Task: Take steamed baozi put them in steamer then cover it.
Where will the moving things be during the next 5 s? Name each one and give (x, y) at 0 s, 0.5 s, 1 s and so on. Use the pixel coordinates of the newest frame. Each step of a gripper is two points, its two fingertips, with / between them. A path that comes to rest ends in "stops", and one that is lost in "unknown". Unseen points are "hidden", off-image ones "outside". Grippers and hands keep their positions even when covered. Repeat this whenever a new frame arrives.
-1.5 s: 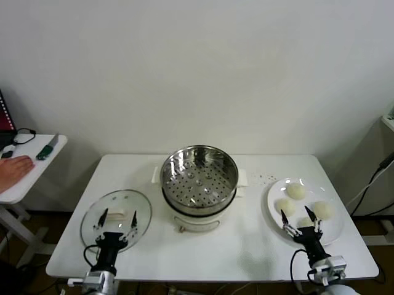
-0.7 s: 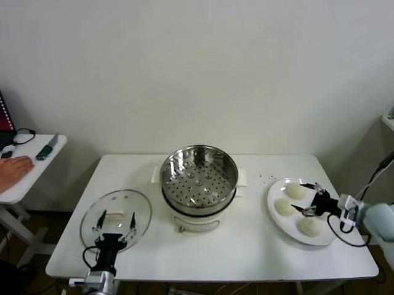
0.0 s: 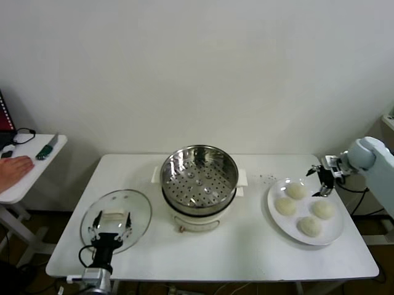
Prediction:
white baozi: (296, 191) (296, 191) (295, 191) (295, 191) (294, 187) (276, 149) (250, 156) (224, 162) (198, 168) stops
robot's left gripper: (101, 210)/(128, 211) (98, 213)/(125, 213) (97, 215)/(124, 215) (95, 216)/(122, 217) (92, 218)/(119, 218) (91, 220)/(119, 219) (94, 221)/(121, 221) (88, 220)/(116, 221) (89, 221)/(117, 222) (90, 221)/(118, 222) (94, 220)/(122, 221)
robot's right gripper: (308, 177)/(314, 197) (299, 181)/(306, 199) (296, 182)/(303, 201) (295, 185)/(301, 200) (295, 178)/(302, 193) (266, 142)/(279, 155) (219, 136)/(238, 143) (194, 157)/(213, 160) (191, 168)/(210, 169) (191, 160)/(212, 161) (225, 138)/(244, 151)

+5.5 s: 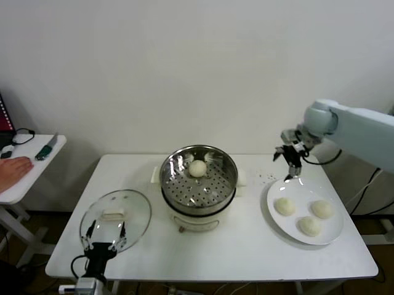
white baozi: (285, 206) (285, 206) (285, 206) (284, 206) (272, 183) (258, 153) (224, 146) (193, 163) (185, 179) (183, 183) (183, 183)
robot's left gripper: (95, 219)/(123, 220) (93, 221)/(121, 222) (91, 222)/(119, 223) (91, 222)/(119, 223) (93, 222)/(122, 223) (101, 221)/(129, 223) (108, 220)/(136, 224) (107, 218)/(135, 221) stops
robot's right gripper: (279, 165)/(288, 186) (289, 192)/(295, 213) (286, 196)/(291, 216) (284, 200)/(288, 216) (284, 188)/(287, 203) (262, 146)/(263, 161) (223, 138)/(224, 153) (194, 159)/(195, 175) (185, 174)/(187, 192) (190, 169)/(193, 189) (230, 157)/(236, 177)

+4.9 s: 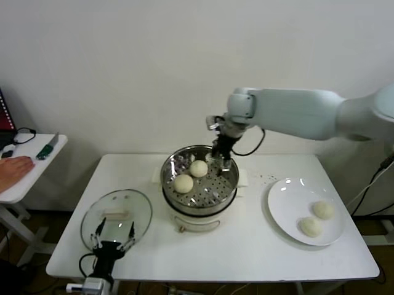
white baozi: (310, 226) (310, 226) (310, 226) (310, 226) (310, 226) (308, 221) (297, 190) (255, 154) (211, 169) (205, 191) (205, 195)
robot's left gripper: (105, 217)/(133, 221) (103, 220)/(131, 223) (101, 224)/(129, 226) (100, 226)/(128, 229) (99, 228)/(127, 230) (99, 228)/(127, 230) (102, 228)/(129, 232) (101, 229)/(129, 232) (97, 232)/(125, 235) (96, 235)/(124, 238) (97, 236)/(125, 239)
robot's right gripper: (219, 157)/(224, 176) (277, 172)/(285, 193) (311, 206)/(320, 228) (312, 214)/(321, 236) (309, 217)/(316, 236) (309, 218)/(316, 235) (292, 182)/(303, 197) (246, 150)/(264, 160) (203, 170)/(222, 172) (197, 192)/(217, 192) (194, 193)/(218, 193)

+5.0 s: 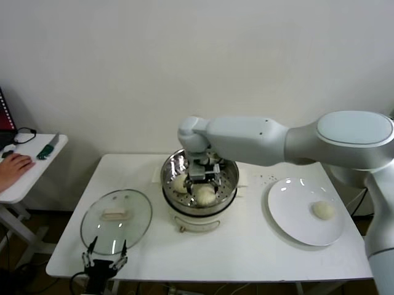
white baozi: (323, 210) (323, 210) (323, 210) (323, 210) (323, 210) (323, 210) (318, 204) (299, 174) (260, 148) (228, 156) (218, 169)
robot's left gripper: (97, 236)/(125, 239) (98, 235)/(126, 238) (99, 233)/(127, 236) (99, 233)/(127, 236) (99, 233)/(127, 236) (101, 231)/(129, 233) (101, 231)/(129, 234) (108, 231)/(135, 234) (116, 227)/(144, 231) stops
robot's right gripper: (194, 193)/(218, 193) (205, 165)/(228, 173) (268, 153)/(280, 172) (309, 182)/(317, 203) (322, 195)/(329, 215) (322, 200)/(329, 220) (323, 203)/(329, 219) (307, 174)/(310, 189) (260, 139)/(262, 154) (224, 148)/(227, 163) (219, 165)/(222, 180)

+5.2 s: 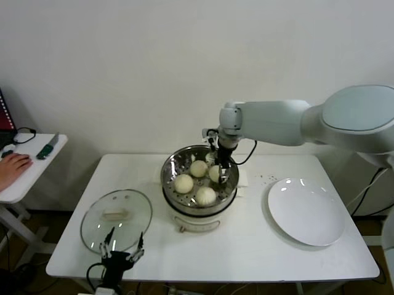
glass lid with white handle: (116, 221) (116, 221) (116, 221) (116, 221) (116, 221) (116, 221) (116, 221) (116, 221) (116, 221) (115, 220) (108, 215)
robot's left gripper: (114, 226)/(141, 230) (113, 227)/(140, 231) (104, 220)/(132, 223) (102, 214)/(131, 216) (99, 209)/(128, 213) (98, 203)/(122, 214) (111, 203)/(120, 219) (112, 200)/(115, 215) (112, 193)/(115, 208) (114, 192)/(116, 203) (112, 195)/(113, 197)
robot's right gripper: (219, 167)/(222, 182) (220, 163)/(224, 182) (225, 143)/(227, 163) (239, 129)/(231, 148) (260, 132)/(244, 147) (299, 146)/(277, 154) (314, 183)/(291, 189) (314, 196)/(291, 201) (311, 202)/(288, 207) (307, 208)/(284, 213) (303, 210)/(281, 216)

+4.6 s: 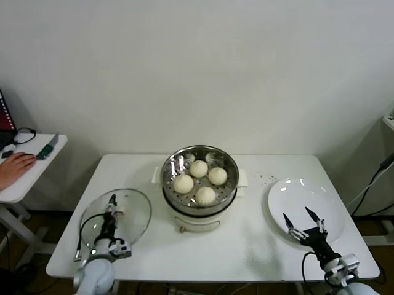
glass lid with white handle: (115, 220) (106, 214) (104, 199) (111, 170) (160, 163) (187, 166) (198, 172) (199, 175) stops
robot's left gripper: (114, 193)/(116, 202) (110, 194)/(111, 195) (95, 178)/(95, 179) (106, 145)/(107, 147) (158, 136)/(158, 138) (188, 140)/(188, 142) (197, 148)/(198, 149) (202, 150)/(202, 152) (200, 152)/(200, 154) (198, 151)/(198, 156) (192, 148)/(194, 163)
robot's right gripper: (306, 208)/(284, 214) (304, 210)/(281, 216) (305, 207)/(283, 214) (304, 199)/(282, 206) (309, 196)/(287, 203) (315, 197)/(292, 204) (312, 197)/(290, 204) stops

